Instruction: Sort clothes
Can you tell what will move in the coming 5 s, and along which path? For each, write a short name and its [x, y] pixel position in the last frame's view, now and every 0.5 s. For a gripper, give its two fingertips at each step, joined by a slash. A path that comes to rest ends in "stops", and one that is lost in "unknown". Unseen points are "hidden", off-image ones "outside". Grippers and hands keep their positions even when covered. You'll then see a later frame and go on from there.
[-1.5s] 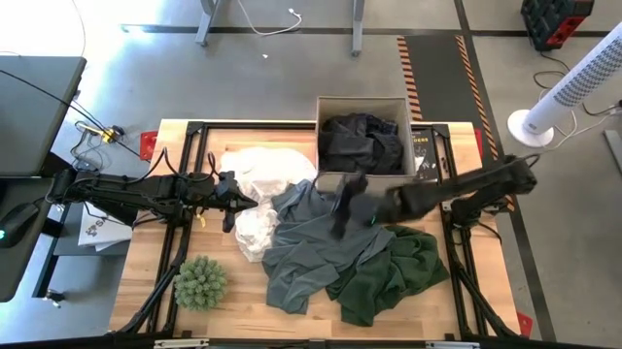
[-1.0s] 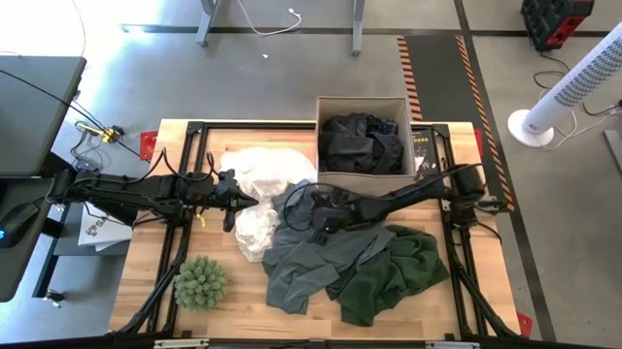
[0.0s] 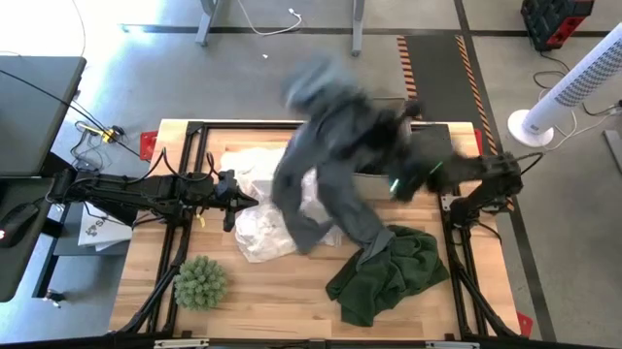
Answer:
grey-blue garment: [328, 160] [339, 167] [349, 175] [356, 179] [356, 179] [354, 176] [350, 174] [346, 171] [342, 169] [343, 167] [344, 163]
robot's right gripper: [358, 96]/[360, 95] [364, 68]/[366, 67] [356, 161]/[358, 160] [362, 134]/[370, 129] [374, 217]/[384, 212] [361, 218]/[373, 215] [337, 157]/[338, 157] [342, 127]/[342, 127] [347, 138]/[351, 136] [342, 167]/[345, 164] [325, 202]/[328, 201]

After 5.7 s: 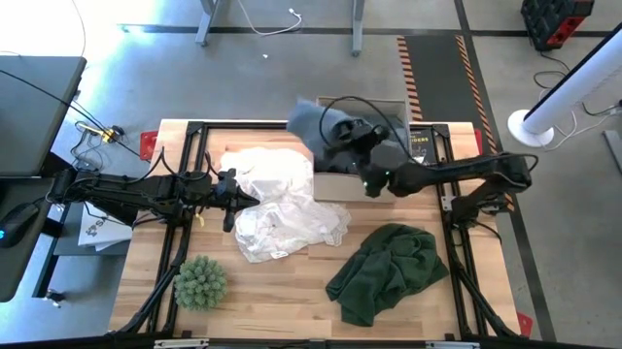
grey-blue garment: [351, 139] [358, 143] [366, 148] stops
dark green garment: [387, 272] [387, 272] [387, 272] [387, 272] [387, 272] [387, 272] [387, 272] [385, 270] [358, 255] [348, 142] [354, 160]
robot's right gripper: [341, 114]/[344, 114] [381, 154]/[381, 154] [389, 148]/[389, 148] [346, 143]/[346, 143] [355, 123]/[355, 123] [356, 200]/[356, 200] [377, 269]/[385, 264] [370, 267]/[375, 263] [348, 242]/[349, 242] [384, 102]/[385, 101] [356, 145]/[356, 145]

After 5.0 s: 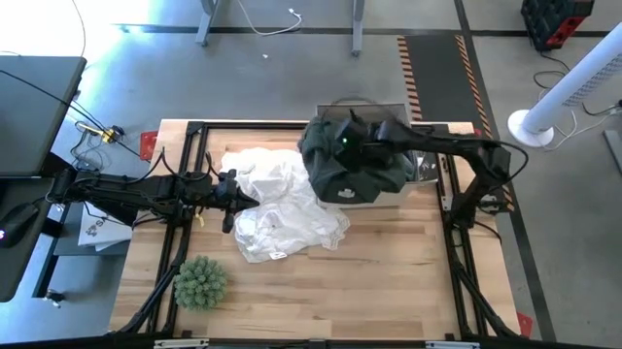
dark green garment: [354, 160] [355, 159] [356, 159] [360, 156] [366, 152] [365, 153] [362, 148] [361, 145] stops
robot's right gripper: [356, 145]/[356, 145] [350, 138]/[358, 134] [342, 123]/[350, 116] [337, 158]/[344, 153] [361, 157]/[368, 155] [345, 148]/[350, 143] [353, 172]/[359, 169] [348, 137]/[354, 134] [358, 165]/[364, 162] [366, 123]/[373, 120] [360, 209]/[364, 204]

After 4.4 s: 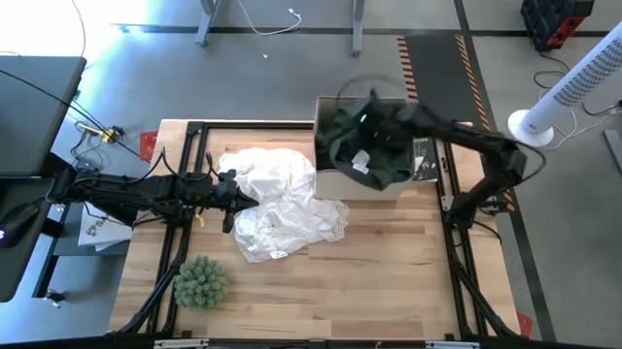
robot's right gripper: [362, 136]/[369, 132] [351, 193]/[354, 187] [381, 184]/[388, 179] [363, 162]/[370, 158] [359, 151]/[365, 148] [361, 120]/[369, 116] [357, 146]/[364, 145] [366, 133]/[373, 131] [352, 169]/[357, 165] [360, 172]/[367, 171] [364, 135]/[371, 133]

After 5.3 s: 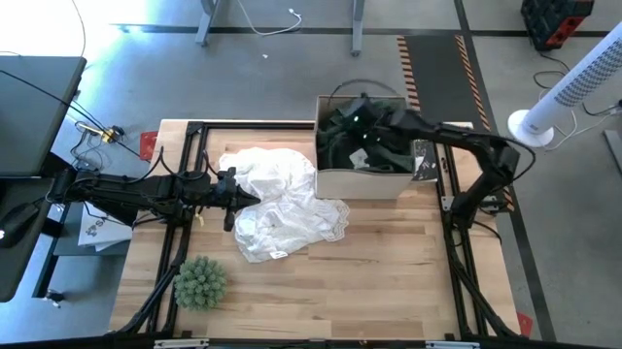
small white cloth: [283, 240] [283, 240] [283, 240] [283, 240] [283, 240] [283, 240] [283, 240] [283, 240] [285, 241] [295, 244] [311, 249]
robot's left gripper: [261, 200]/[261, 201] [261, 200]/[261, 201] [259, 194]/[259, 194] [251, 183]/[251, 184] [258, 206]/[258, 214] [261, 236]/[259, 242] [272, 239]/[272, 239] [270, 238]/[270, 239] [270, 236]/[270, 236] [264, 229]/[263, 235] [254, 217]/[255, 224]
robot's right gripper: [348, 138]/[354, 135] [349, 151]/[355, 148] [346, 121]/[353, 117] [349, 148]/[355, 143] [309, 166]/[313, 157] [285, 226]/[287, 217] [282, 231]/[284, 223] [278, 249]/[281, 242] [281, 244]/[281, 244] [303, 248]/[303, 248] [320, 258]/[320, 258]

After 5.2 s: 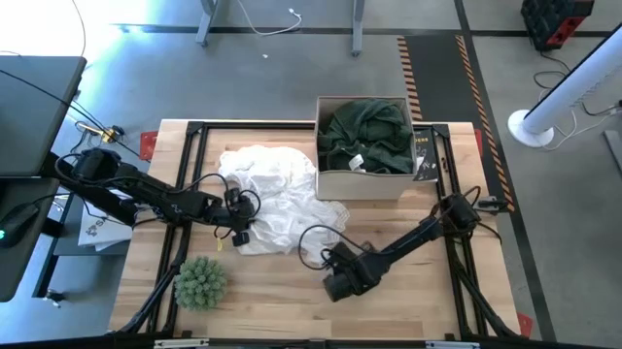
small white cloth: [317, 251] [316, 252] [318, 233] [325, 182] [332, 141] [341, 139] [350, 136] stops
robot's left gripper: [251, 216]/[252, 221] [258, 223]/[258, 228] [258, 223]/[259, 228] [260, 227]/[261, 232] [263, 227]/[264, 232] [263, 227]/[263, 232] [263, 227]/[263, 232] [263, 227]/[264, 232] [271, 234]/[271, 235] [279, 231]/[279, 231] [279, 231]/[279, 231]
robot's right gripper: [341, 263]/[341, 263] [346, 270]/[348, 268] [323, 266]/[329, 258] [321, 238]/[322, 238] [346, 127]/[347, 127] [355, 135]/[358, 133] [355, 139]/[364, 132] [319, 178]/[327, 168] [298, 242]/[305, 232] [288, 240]/[292, 229] [285, 236]/[289, 227]

